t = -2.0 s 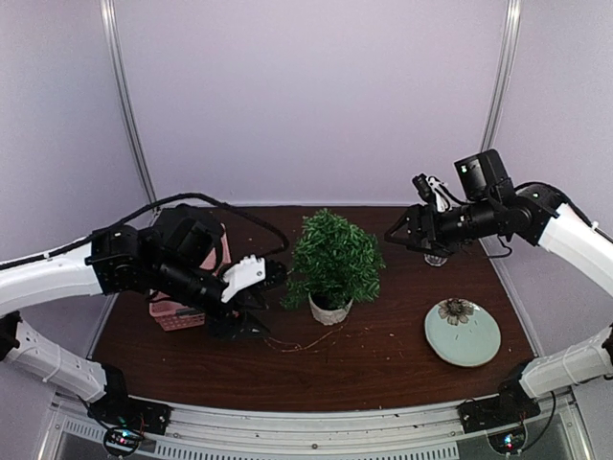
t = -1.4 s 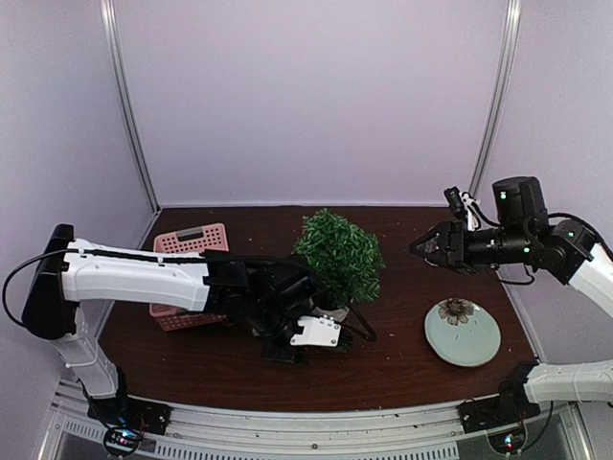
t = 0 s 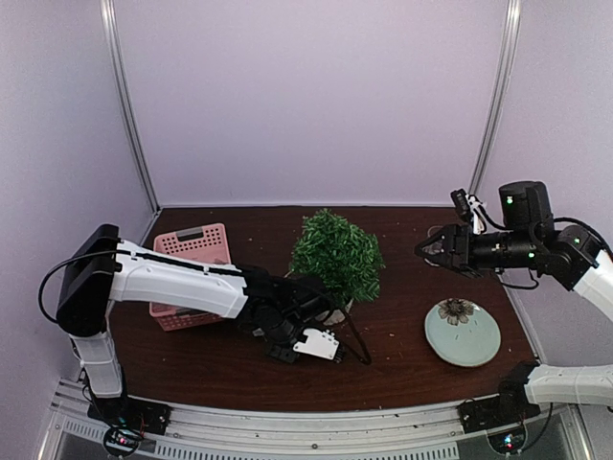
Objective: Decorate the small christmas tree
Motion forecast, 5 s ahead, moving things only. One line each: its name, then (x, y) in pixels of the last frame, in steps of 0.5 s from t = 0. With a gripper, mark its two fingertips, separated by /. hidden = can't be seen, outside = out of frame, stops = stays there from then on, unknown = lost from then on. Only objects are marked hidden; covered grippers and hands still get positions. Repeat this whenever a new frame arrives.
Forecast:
wire string lights: (303, 337) (290, 323) (316, 312) (324, 307) (326, 302) (326, 302) (339, 293) (372, 277) (385, 268) (379, 263) (374, 259)
robot's left gripper: (300, 349)/(300, 350) (333, 313)/(333, 313) (347, 297)/(346, 298) (350, 294)/(350, 295) (353, 287)/(353, 287) (354, 286)/(354, 286) (357, 274)/(357, 275) (331, 231)/(336, 256) (297, 217)/(305, 234) (302, 187)/(311, 201) (286, 181)/(297, 191)
robot's right gripper: (415, 250)/(433, 259) (426, 263)/(440, 264) (402, 281)/(410, 267) (384, 294)/(392, 271) (378, 286)/(384, 271) (375, 284)/(381, 271) (396, 262)/(396, 262) (446, 243)/(446, 243) (462, 214)/(462, 214) (449, 206)/(449, 206) (419, 195)/(419, 195)

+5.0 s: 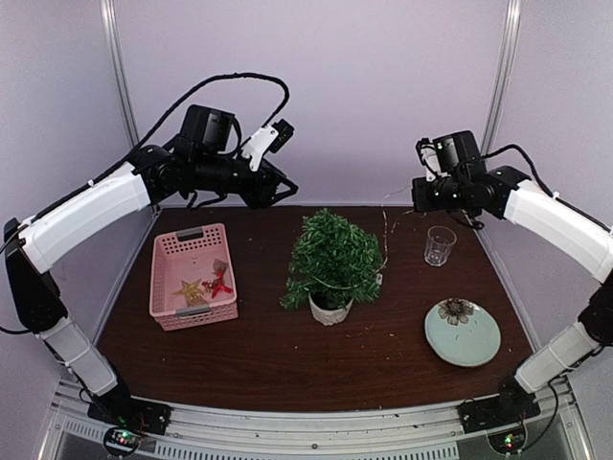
wire string lights: (374, 259) (354, 249) (341, 246) (335, 240) (333, 240) (333, 240) (328, 238) (315, 230) (309, 244) (311, 239) (314, 230)
robot's left gripper: (285, 180)/(296, 191) (267, 185)/(279, 192) (256, 194)/(265, 198) (278, 203)/(284, 208) (299, 204)/(304, 209) (310, 211)/(311, 212) (285, 177)/(285, 177) (260, 169)/(260, 169) (255, 192)/(255, 192) (258, 181)/(258, 181) (265, 172)/(265, 172)
robot's right gripper: (417, 194)/(417, 194) (378, 179)/(378, 179) (338, 182)/(338, 182) (316, 175)/(316, 175) (311, 172)/(311, 172) (309, 174)/(310, 174) (310, 182)/(310, 182) (312, 190)/(313, 190) (308, 195)/(320, 191) (320, 196)/(339, 187) (332, 178)/(347, 179)

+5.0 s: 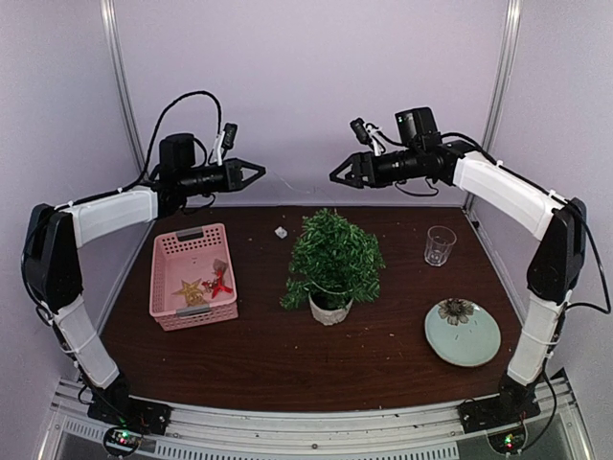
wire string lights: (314, 230) (314, 230) (315, 230) (321, 226) (308, 249) (301, 268) (300, 284) (307, 289) (317, 289) (323, 289) (325, 288)
robot's left gripper: (265, 172)/(265, 172) (266, 171)/(267, 171) (268, 172)/(268, 172) (268, 178)/(268, 178) (255, 204)/(255, 204) (239, 236)/(239, 236) (250, 275)/(250, 275) (269, 301)/(269, 301) (299, 302)/(300, 302) (311, 296)/(311, 296) (313, 293)/(313, 293)
robot's right gripper: (332, 178)/(347, 179) (329, 195)/(339, 198) (335, 197)/(335, 197) (356, 190)/(356, 190) (334, 214)/(335, 214) (325, 220)/(334, 218) (333, 187)/(354, 184) (388, 190)/(404, 187) (376, 293)/(388, 280) (324, 336)/(337, 317) (306, 346)/(317, 328)

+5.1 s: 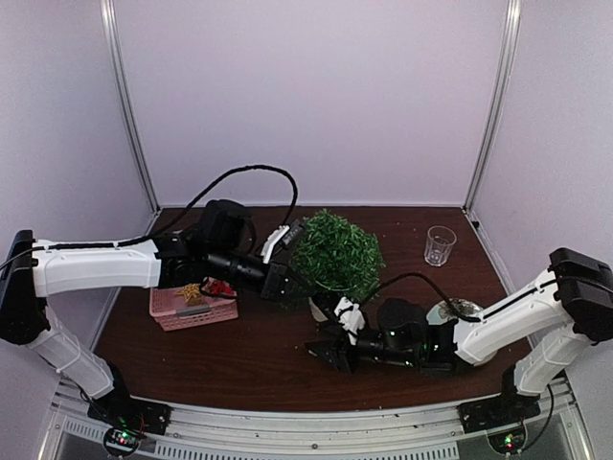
wire string lights: (326, 287) (326, 288) (327, 289) (331, 290) (345, 294) (348, 292) (348, 292) (348, 290) (345, 286) (333, 280) (331, 278)
robot's left gripper: (313, 293)/(313, 293) (315, 290)/(315, 290) (315, 291)/(315, 291) (313, 291)/(314, 292) (308, 288)/(316, 294) (302, 284)/(310, 290) (271, 307)/(283, 317) (293, 317)/(298, 320) (286, 306)/(286, 306) (279, 293)/(279, 293) (277, 291)/(278, 291)
robot's right gripper: (306, 345)/(317, 329) (309, 349)/(317, 337) (314, 343)/(316, 341) (339, 324)/(339, 324) (384, 319)/(384, 319) (390, 309)/(390, 309) (391, 307)/(391, 307) (393, 301)/(393, 301) (396, 287)/(396, 287) (381, 278)/(381, 278) (375, 271)/(375, 271)

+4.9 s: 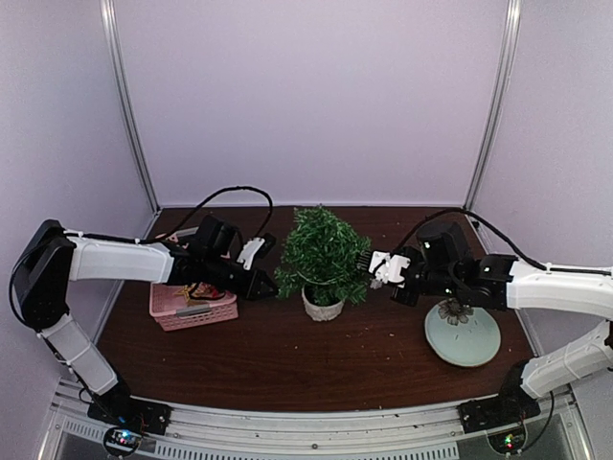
robot's left gripper: (277, 292)/(277, 292) (277, 290)/(277, 290) (277, 289)/(277, 289) (277, 287)/(277, 287) (277, 287)/(277, 287) (271, 279)/(283, 285) (223, 261)/(242, 265) (173, 281)/(195, 275) (176, 292)/(193, 286) (181, 308)/(204, 301) (194, 311)/(209, 306)
robot's right gripper: (376, 273)/(376, 273) (381, 263)/(381, 263) (374, 256)/(375, 255) (365, 262)/(367, 256) (369, 279)/(376, 255) (375, 279)/(392, 235) (391, 273)/(414, 233) (393, 249)/(423, 218) (388, 251)/(418, 222) (389, 252)/(419, 224) (384, 245)/(413, 217)

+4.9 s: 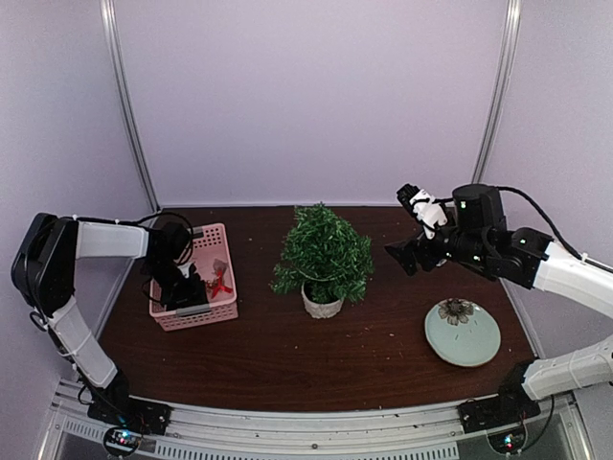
gold woven ball ornament: hidden hidden (210, 235) (247, 217) (252, 207) (253, 204) (254, 202) (269, 219) (282, 228) (286, 225) (286, 221)
robot's left gripper: (191, 315)/(210, 310) (193, 289)/(207, 282) (209, 241)/(218, 231) (252, 222)/(257, 213) (260, 210)/(265, 202) (261, 207)/(266, 200) (260, 206)/(267, 202) (267, 224)/(277, 222) (286, 237)/(295, 233) (288, 227)/(296, 223) (290, 223)/(297, 220)
robot's right gripper: (387, 248)/(417, 220) (371, 228)/(400, 203) (336, 220)/(360, 194) (278, 217)/(290, 202) (264, 215)/(273, 208) (260, 219)/(268, 214) (265, 214)/(266, 213) (280, 230)/(280, 230) (310, 224)/(310, 224) (304, 242)/(322, 228) (287, 237)/(302, 228)

